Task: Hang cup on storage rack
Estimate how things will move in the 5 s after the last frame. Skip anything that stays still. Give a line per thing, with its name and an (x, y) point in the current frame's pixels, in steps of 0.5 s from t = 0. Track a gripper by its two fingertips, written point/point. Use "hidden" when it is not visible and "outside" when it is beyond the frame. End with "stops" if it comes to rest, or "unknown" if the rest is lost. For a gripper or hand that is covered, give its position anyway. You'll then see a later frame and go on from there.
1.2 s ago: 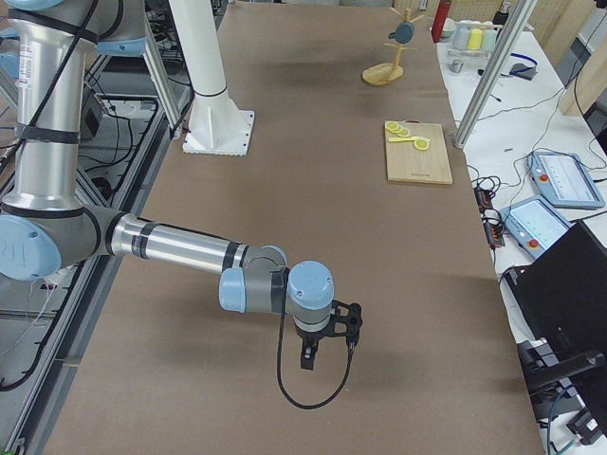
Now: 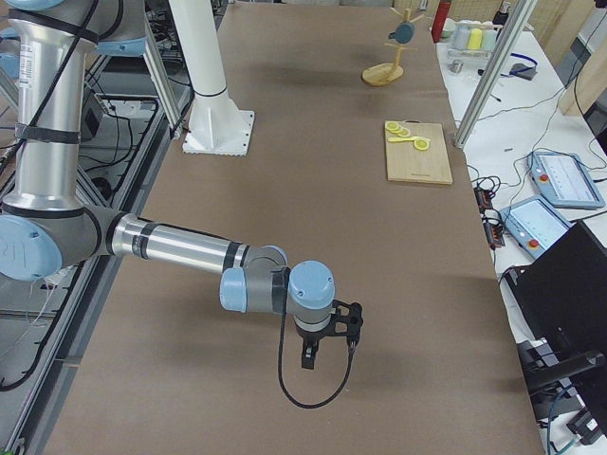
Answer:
robot's right gripper: (316, 324)/(311, 360) (320, 318)/(316, 353) (321, 306)/(318, 340) (319, 304)/(317, 338) (315, 307)/(312, 341) (310, 310)/(308, 344) (307, 312)/(307, 346) stops

